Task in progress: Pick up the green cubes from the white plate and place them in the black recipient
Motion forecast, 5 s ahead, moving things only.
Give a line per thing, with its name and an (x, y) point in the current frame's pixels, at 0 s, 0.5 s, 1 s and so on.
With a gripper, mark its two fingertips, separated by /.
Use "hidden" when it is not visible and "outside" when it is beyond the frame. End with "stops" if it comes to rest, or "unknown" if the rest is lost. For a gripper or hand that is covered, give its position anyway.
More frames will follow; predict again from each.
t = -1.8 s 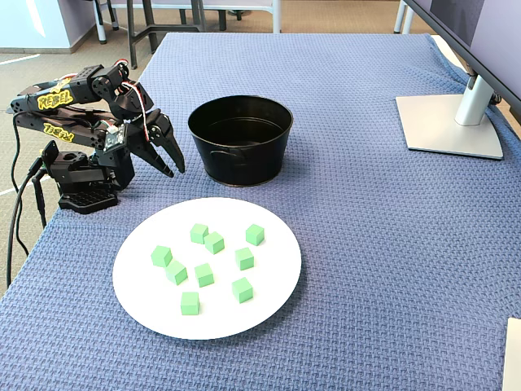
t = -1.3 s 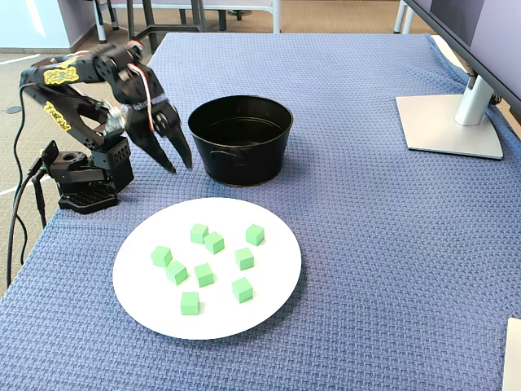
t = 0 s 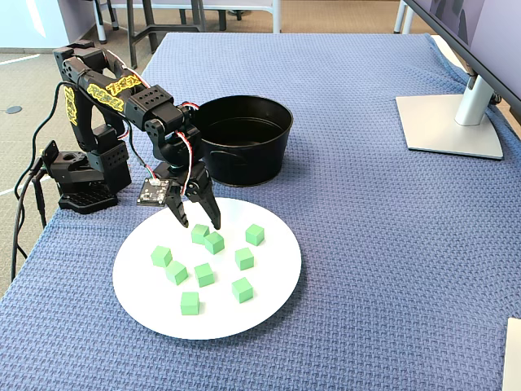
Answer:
green cube: (199, 234) (202, 209) (204, 184) (210, 143) (237, 116) hidden hidden hidden hidden hidden hidden
green cube: (161, 257) (161, 257) (161, 257) (161, 257) (161, 257) (161, 257) (161, 257) (161, 257) (161, 257) (161, 257) (170, 226)
gripper: (190, 230)/(209, 231) (190, 236)/(207, 237) (193, 236)/(196, 236) (210, 145)/(212, 144) (233, 117)/(239, 114) (220, 112)/(225, 109) (180, 194)/(188, 194) (163, 228)/(190, 234) (153, 244)/(178, 247) (155, 263)/(175, 265) (164, 243)/(166, 244)

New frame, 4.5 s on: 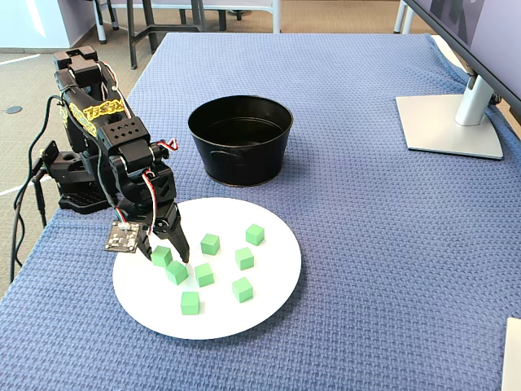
green cube: (161, 257) (170, 226) (205, 121) (232, 131) hidden hidden hidden hidden hidden hidden hidden
green cube: (210, 244) (210, 244) (210, 244) (210, 244) (210, 244) (210, 244) (210, 244) (210, 244) (210, 244) (207, 242) (221, 196)
gripper: (155, 263)/(175, 265) (164, 243)/(166, 244) (204, 110)/(206, 109) (229, 125)/(232, 123) (219, 120)/(247, 108) (200, 197)/(222, 200) (198, 239)/(218, 249) (198, 241)/(220, 245) (197, 245)/(217, 247) (199, 247)/(202, 247) (204, 188)/(207, 188)

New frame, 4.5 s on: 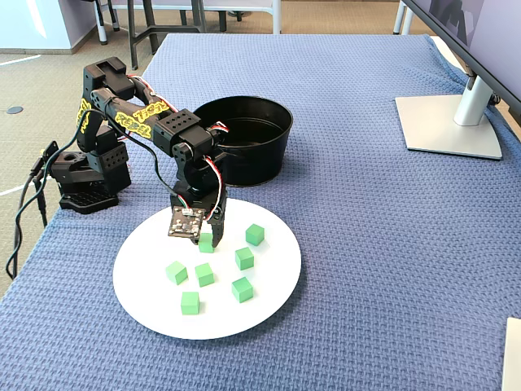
green cube: (207, 242) (221, 196) (236, 150) hidden hidden hidden hidden hidden hidden hidden hidden
green cube: (255, 235) (255, 235) (255, 235) (255, 235) (255, 235) (255, 235) (255, 235) (253, 234) (245, 217) (234, 152) (229, 90)
gripper: (199, 247)/(202, 247) (204, 188)/(207, 188) (237, 123)/(240, 122) (236, 127)/(267, 116) (224, 180)/(253, 180) (222, 226)/(240, 240) (242, 226)/(261, 236) (247, 232)/(264, 240) (244, 233)/(246, 235) (228, 148)/(231, 148) (234, 99)/(236, 98)

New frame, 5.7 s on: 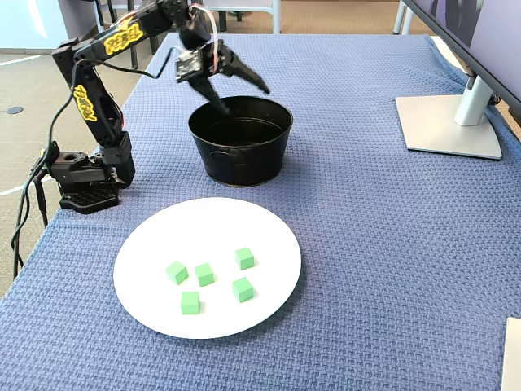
green cube: (177, 273) (177, 273) (177, 273) (177, 273) (177, 273) (176, 272) (174, 265) (181, 208) (212, 138) (234, 126) (244, 152)
gripper: (233, 114)/(263, 101) (187, 190)/(219, 184) (155, 243)/(188, 239) (156, 271)/(185, 259) (157, 282)/(182, 268) (161, 293)/(179, 283) (172, 283)/(175, 281) (176, 231)/(180, 230) (207, 134)/(210, 133) (245, 119)/(248, 118) (241, 114)/(265, 99)

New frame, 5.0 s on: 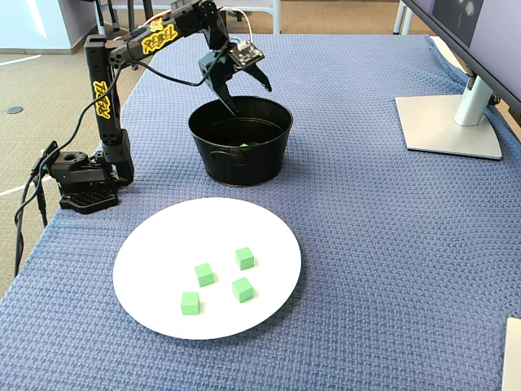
green cube: (204, 275) (204, 275) (204, 275) (204, 275) (204, 275) (201, 263) (205, 204) (225, 121) (237, 135) hidden hidden
gripper: (241, 114)/(265, 99) (225, 174)/(248, 167) (190, 250)/(221, 250) (183, 274)/(212, 273) (192, 283)/(219, 274) (198, 287)/(202, 285) (194, 210)/(198, 209) (226, 121)/(228, 120) (232, 130)/(254, 118) (225, 140)/(260, 126) (218, 218)/(255, 207)

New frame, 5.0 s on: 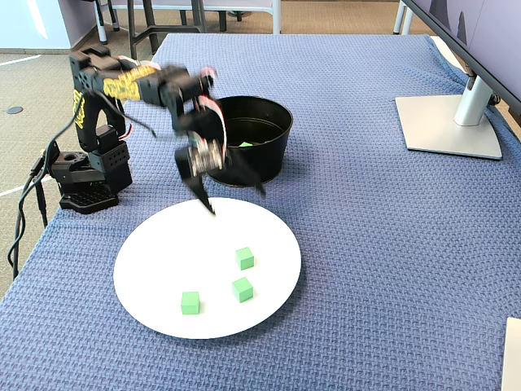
green cube: (244, 259) (244, 259) (244, 259) (241, 259) (221, 227) (235, 132) hidden hidden hidden hidden hidden
gripper: (218, 218)/(255, 207) (216, 269)/(248, 259) (229, 269)/(255, 260) (237, 267)/(242, 265) (220, 236)/(223, 236) (232, 141)/(235, 139) (246, 121)/(249, 120) (250, 126)/(280, 111) (233, 234)/(265, 220) (228, 288)/(256, 274) (230, 304)/(255, 291)

